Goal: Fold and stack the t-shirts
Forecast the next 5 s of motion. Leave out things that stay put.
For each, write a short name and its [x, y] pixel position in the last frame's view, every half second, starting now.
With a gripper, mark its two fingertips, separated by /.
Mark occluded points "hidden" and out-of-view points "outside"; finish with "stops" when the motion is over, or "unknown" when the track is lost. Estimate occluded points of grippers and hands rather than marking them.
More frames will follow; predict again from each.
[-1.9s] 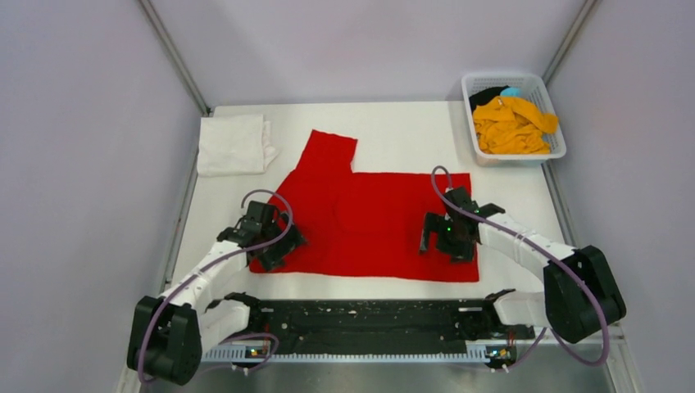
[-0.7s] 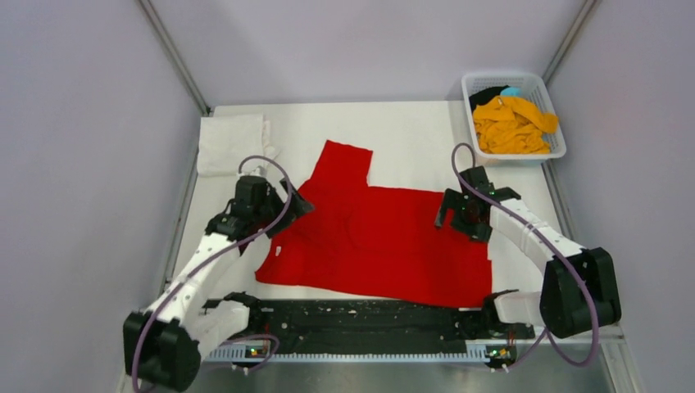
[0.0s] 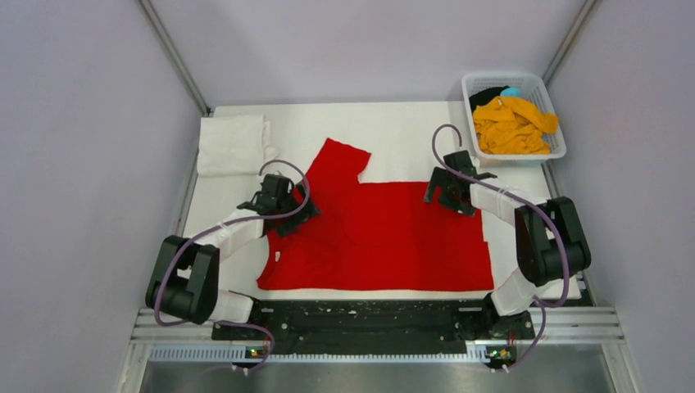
robot's left gripper: [296, 229]/[319, 214] [295, 210]/[319, 196] [308, 132]/[334, 125] [312, 141]/[330, 140] [320, 145]/[325, 145] [322, 146]/[322, 146] [325, 137]/[325, 137] [326, 147]/[326, 147] [327, 154]/[327, 154] stops
robot's right gripper: [429, 201]/[458, 211] [430, 186]/[459, 197] [440, 174]/[468, 185] [443, 177]/[472, 187] [443, 180]/[472, 190] [450, 182]/[479, 192] [453, 170]/[479, 179] [459, 176]/[476, 182] [468, 180]/[469, 180] [465, 174]/[466, 175] [456, 170]/[472, 176]

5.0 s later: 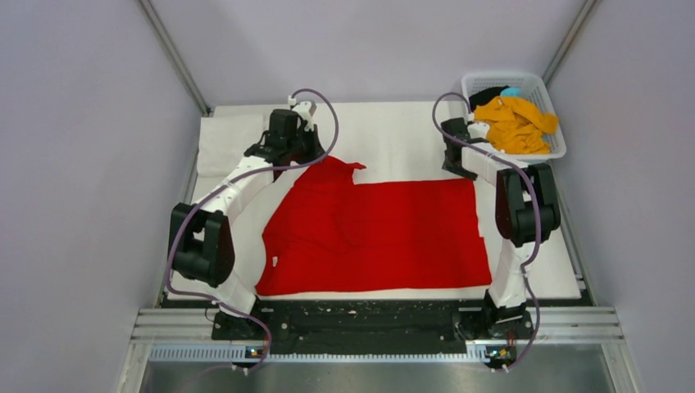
red t-shirt: [368, 231] [368, 231] [368, 232] [370, 234] [374, 241] [376, 246] [377, 247] [376, 249] [375, 249] [374, 248] [370, 244]
robot's left gripper: [325, 155]/[325, 155] [325, 156]/[325, 156] [325, 156]/[325, 156] [319, 166]/[319, 166] [307, 197]/[307, 197] [298, 216]/[298, 216] [294, 242]/[294, 242] [271, 270]/[297, 255] [293, 240]/[317, 229] [297, 223]/[321, 210] [303, 212]/[322, 199]
robot's right gripper: [456, 170]/[472, 176] [459, 177]/[474, 185] [466, 183]/[466, 183] [462, 185]/[463, 185] [469, 189]/[470, 190] [473, 190]/[473, 190] [473, 200]/[475, 201] [476, 215]/[507, 231] [416, 208]/[445, 209] [333, 273]/[344, 253] [321, 270]/[327, 256]

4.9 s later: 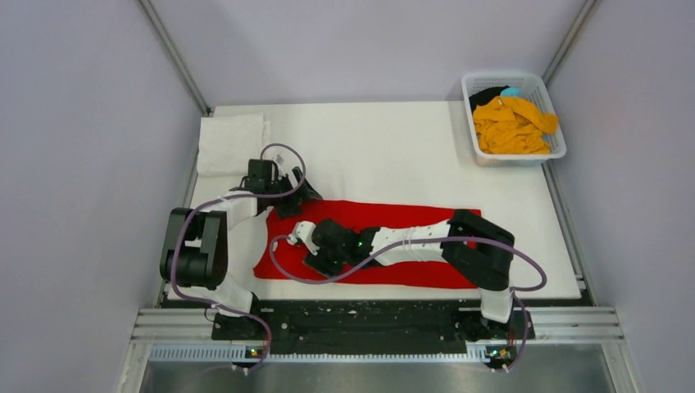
red t-shirt: [370, 244] [370, 244] [370, 244] [370, 244] [370, 244] [372, 239] [380, 217] [374, 219] [374, 219] [374, 217] [374, 211]
robot's left gripper: [303, 212]/[322, 199] [303, 211]/[322, 200] [303, 211]/[322, 200] [302, 211]/[321, 200] [297, 209]/[318, 197] [310, 231]/[330, 218] [344, 155]/[361, 141] [386, 127]/[398, 113] [371, 112]/[386, 100] [330, 128]/[353, 122] [280, 212]/[307, 201]
robot's right gripper: [320, 272]/[326, 258] [316, 258]/[320, 249] [320, 256]/[320, 255] [327, 261]/[328, 258] [339, 255]/[360, 228] [388, 226]/[415, 221] [373, 240]/[396, 233] [359, 249]/[383, 238] [379, 213]/[408, 207] [371, 189]/[400, 184] [361, 182]/[389, 179]

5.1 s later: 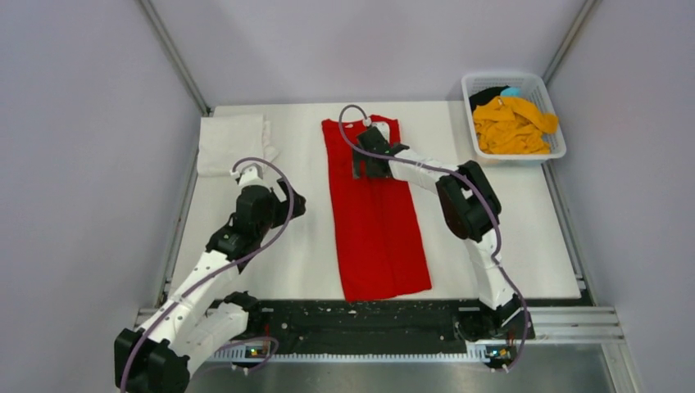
red t-shirt: [374, 210] [370, 195] [369, 193] [369, 193] [369, 193] [369, 193] [369, 193] [368, 192] [367, 182] [365, 167] [364, 162]
robot's left gripper: [276, 211]/[303, 199] [286, 219]/[312, 208] [325, 256]/[347, 250] [337, 278]/[347, 276] [347, 277]/[349, 276] [346, 277]/[347, 277] [343, 277]/[344, 277] [342, 277]/[343, 277] [348, 243]/[349, 243] [341, 191]/[342, 191] [334, 171]/[334, 171]
robot's right gripper: [360, 174]/[388, 172] [350, 157]/[377, 158] [390, 182]/[421, 187] [418, 221]/[448, 229] [418, 236]/[446, 244] [414, 259]/[427, 262] [414, 263]/[421, 264] [417, 269]/[418, 269] [402, 229]/[403, 230] [397, 182]/[398, 183] [394, 163]/[395, 164]

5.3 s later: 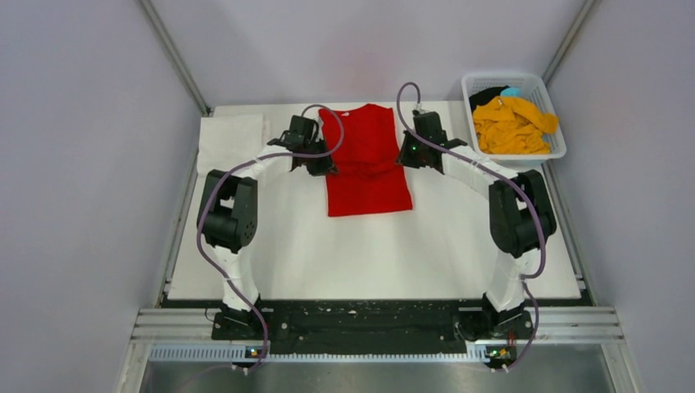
red t-shirt: [364, 161] [364, 161] [364, 161] [364, 161] [364, 161] [364, 161] [364, 161] [366, 172] [365, 186] [363, 181] [362, 179]
robot's left gripper: [337, 172]/[338, 172] [331, 173]/[337, 171] [315, 175]/[338, 166] [321, 218]/[341, 209] [331, 215]/[335, 213] [334, 214]/[334, 214] [334, 214]/[334, 214] [335, 225]/[335, 225] [328, 228]/[328, 228] [313, 191]/[313, 191] [313, 169]/[313, 169]
robot's right gripper: [397, 162]/[397, 162] [388, 159]/[402, 162] [391, 167]/[418, 173] [398, 200]/[425, 206] [398, 199]/[423, 205] [403, 204]/[419, 207] [406, 206]/[412, 208] [412, 219]/[412, 219] [418, 212]/[418, 212] [405, 169]/[405, 169] [403, 159]/[404, 159]

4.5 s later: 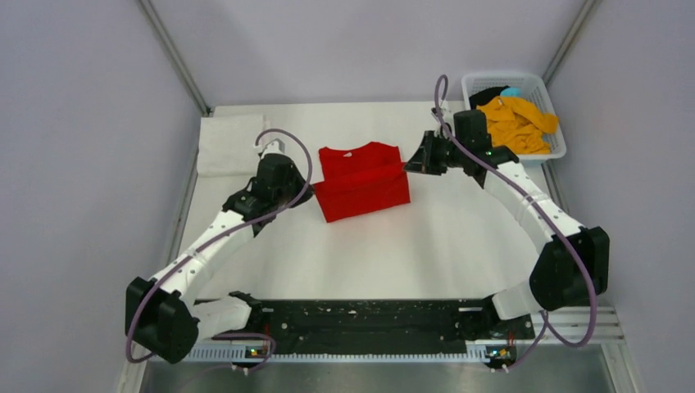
red t-shirt: [363, 180] [362, 178] [362, 175] [362, 172] [362, 172] [362, 172] [362, 171] [343, 169] [300, 155] [259, 137] [250, 137]
robot's left gripper: [312, 189]/[312, 189] [313, 168]/[313, 168] [318, 149]/[318, 149] [319, 144]/[324, 142] [313, 155]/[336, 144] [316, 172]/[337, 165] [334, 163]/[337, 162] [313, 159]/[313, 159] [269, 127]/[269, 127] [242, 108]/[242, 108] [223, 104]/[223, 104]
robot's right gripper: [405, 168]/[405, 168] [403, 158]/[404, 158] [403, 146]/[403, 146] [398, 148]/[401, 149] [398, 136]/[422, 145] [413, 147]/[439, 155] [416, 153]/[444, 159] [421, 153]/[449, 159] [427, 150]/[456, 155] [430, 149]/[461, 154] [432, 149]/[462, 154]

